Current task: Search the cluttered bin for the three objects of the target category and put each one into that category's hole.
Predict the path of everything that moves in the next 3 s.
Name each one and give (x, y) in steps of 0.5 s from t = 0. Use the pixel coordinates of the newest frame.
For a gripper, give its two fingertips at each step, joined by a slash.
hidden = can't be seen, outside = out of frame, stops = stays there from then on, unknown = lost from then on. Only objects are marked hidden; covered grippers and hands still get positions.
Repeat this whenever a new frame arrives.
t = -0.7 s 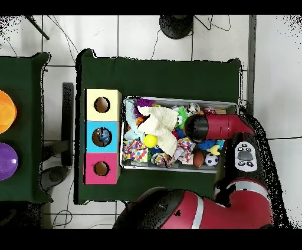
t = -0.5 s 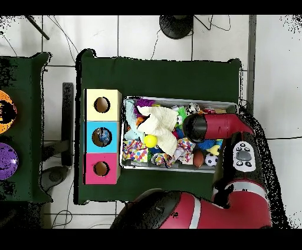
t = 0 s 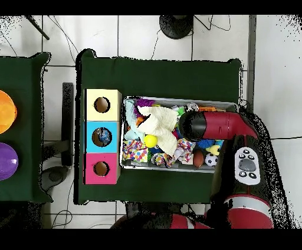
blue patterned pouch: hidden hidden hidden hidden hidden (170, 119) (159, 122)
gripper: (206, 122)/(206, 122) (207, 120)/(207, 120) (202, 125)/(202, 125) (197, 129)/(197, 129) (187, 127)/(187, 127) (172, 125)/(172, 125) (168, 128)/(168, 128)

